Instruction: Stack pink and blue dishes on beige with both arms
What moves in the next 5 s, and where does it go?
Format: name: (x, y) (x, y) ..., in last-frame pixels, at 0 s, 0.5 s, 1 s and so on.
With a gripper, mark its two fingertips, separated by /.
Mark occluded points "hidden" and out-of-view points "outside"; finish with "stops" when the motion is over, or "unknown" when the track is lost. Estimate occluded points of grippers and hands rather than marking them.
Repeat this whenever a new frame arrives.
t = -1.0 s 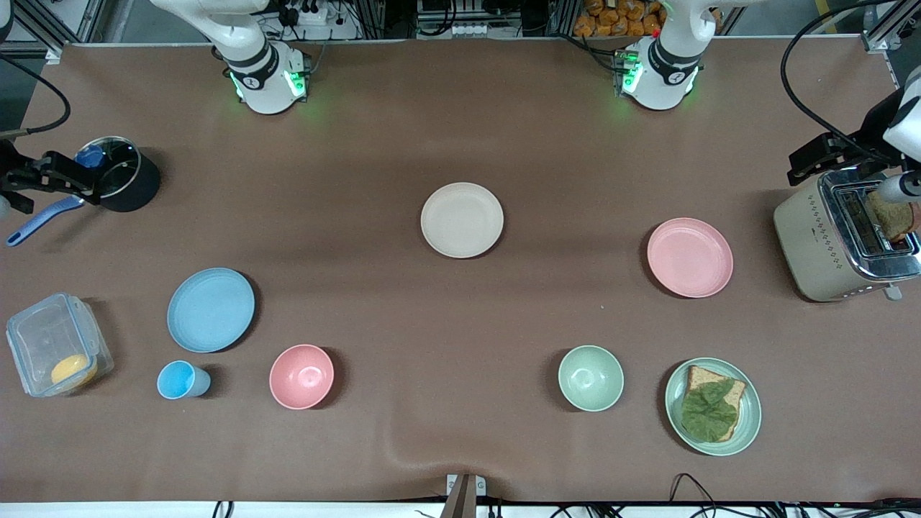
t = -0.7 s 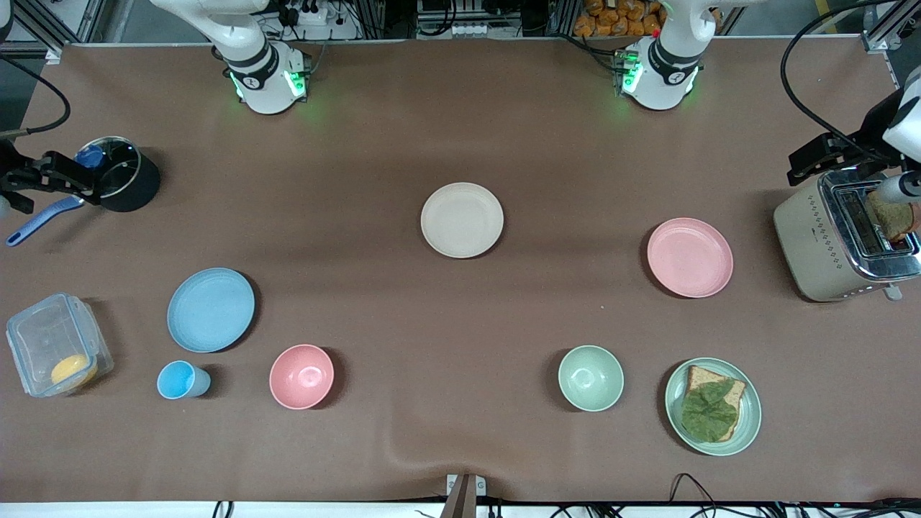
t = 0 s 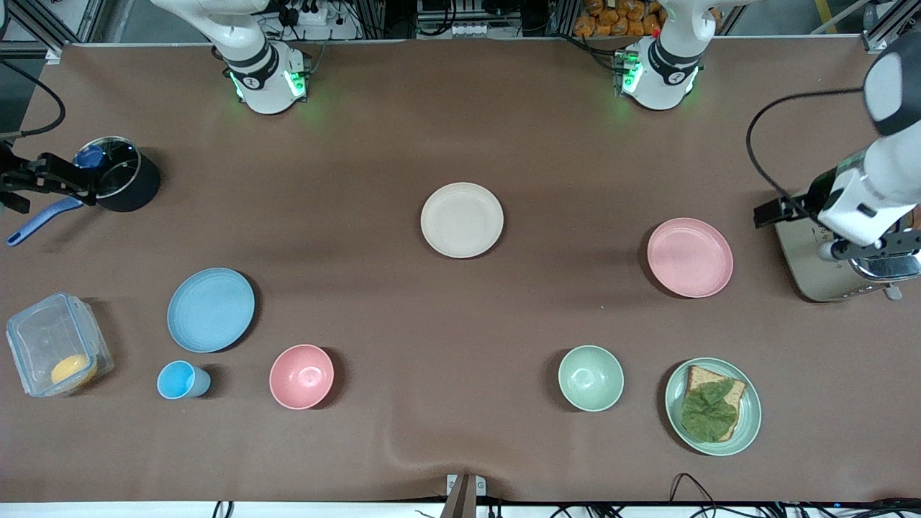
pink plate: (689, 258) (689, 258) (689, 258) (690, 259) (693, 265) (665, 269) (596, 265) (494, 241) (475, 232) (469, 220) (466, 220)
blue plate: (210, 309) (210, 309) (210, 309) (210, 309) (210, 309) (211, 309) (220, 305) (214, 288) (226, 268) (256, 255) (261, 255)
robot's left gripper: (758, 223)/(809, 215) (741, 240)/(780, 232) (720, 255)/(754, 246) (720, 257)/(740, 251) (728, 256)/(731, 256) (709, 266)/(711, 266) (642, 268)/(644, 269) (528, 240)/(530, 240) (511, 229)/(514, 229) (506, 215)/(508, 215) (500, 211)/(502, 211)
robot's right gripper: (31, 207)/(92, 200) (25, 232)/(83, 225) (90, 287)/(133, 283) (142, 306)/(177, 306) (161, 308)/(195, 308) (172, 306)/(192, 306) (180, 305)/(182, 305) (170, 286)/(171, 286) (183, 266)/(184, 266) (219, 252)/(220, 252) (220, 251)/(221, 251)

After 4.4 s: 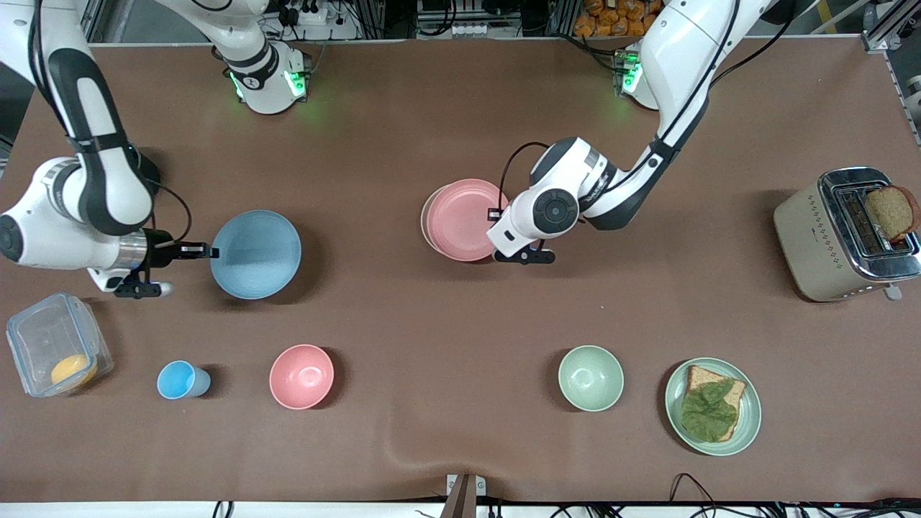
blue plate: (255, 255) (260, 255) (266, 255) (292, 250) (358, 238) (416, 224) (450, 212) (459, 214) stops
robot's left gripper: (507, 217)/(509, 217) (500, 211)/(503, 211) (496, 213)/(505, 213) (527, 231)/(567, 226) (664, 213)/(718, 205) (727, 187)/(787, 182) (784, 176)/(846, 170) (795, 176)/(858, 171) stops
robot's right gripper: (215, 253)/(216, 253) (220, 251)/(221, 250) (223, 251)/(224, 251) (251, 249)/(251, 249) (335, 225)/(336, 225) (379, 205)/(380, 206) (413, 192)/(414, 193) (424, 195)/(424, 195) (427, 194)/(429, 195) (404, 194)/(424, 205) (270, 228)/(308, 240)

